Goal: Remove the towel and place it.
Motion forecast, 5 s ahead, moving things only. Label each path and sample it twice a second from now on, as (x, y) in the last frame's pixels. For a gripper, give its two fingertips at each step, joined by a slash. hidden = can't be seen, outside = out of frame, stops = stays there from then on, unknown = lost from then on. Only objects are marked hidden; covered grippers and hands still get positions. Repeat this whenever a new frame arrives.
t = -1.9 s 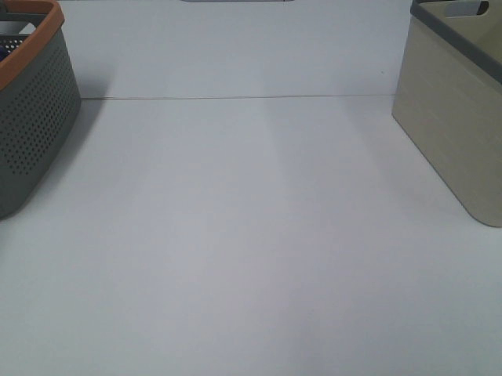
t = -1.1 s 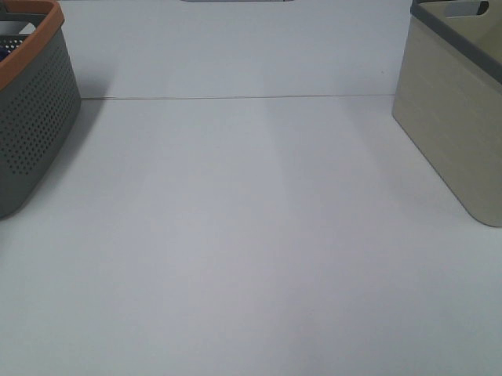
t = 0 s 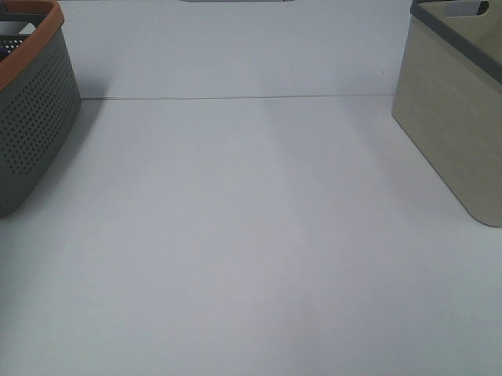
brown towel: hidden hidden (35, 41) (96, 55) (157, 69) (202, 101) (240, 88) (256, 96) (259, 99) (258, 98) (253, 104)
right gripper: outside outside outside outside (431, 167)/(486, 124) (362, 52)/(408, 12) (316, 4)/(345, 0) (298, 28)/(317, 7) (290, 29)/(301, 9) (287, 55)/(294, 43) (284, 85)/(285, 79)

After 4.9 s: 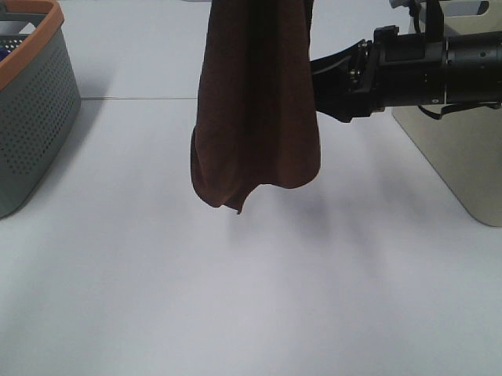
brown towel: (256, 102) (245, 109) (254, 106) (220, 88) (230, 91) (241, 96) (267, 70) (267, 58) (257, 56) (253, 77) (251, 129)
left gripper: outside outside outside outside outside outside outside outside outside (215, 20)/(210, 22) (201, 105)/(197, 105)
right gripper: (289, 82)/(290, 76) (270, 93)/(271, 88) (280, 100)/(280, 94) (302, 100)/(301, 95) (321, 94)/(320, 87) (355, 51)/(353, 44) (355, 22)/(355, 15) outside outside (304, 44)/(303, 39) (329, 123)/(328, 118)

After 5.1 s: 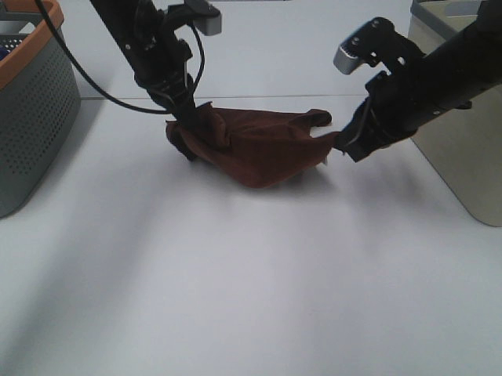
brown towel: (251, 143) (274, 165) (263, 190) (267, 215) stops
left gripper: (198, 128)/(193, 129) (188, 181)/(183, 181) (166, 228)/(161, 227) (169, 239)/(162, 235) (180, 235)/(163, 217) (202, 167)/(169, 153) (188, 85)/(147, 74) (100, 5)/(63, 0) outside outside outside
right gripper: (336, 145)/(335, 140) (391, 200)/(389, 195) (398, 257)/(394, 252) (400, 267)/(408, 268) (388, 257)/(424, 252) (379, 155)/(425, 156) (380, 75)/(427, 81) outside outside outside outside

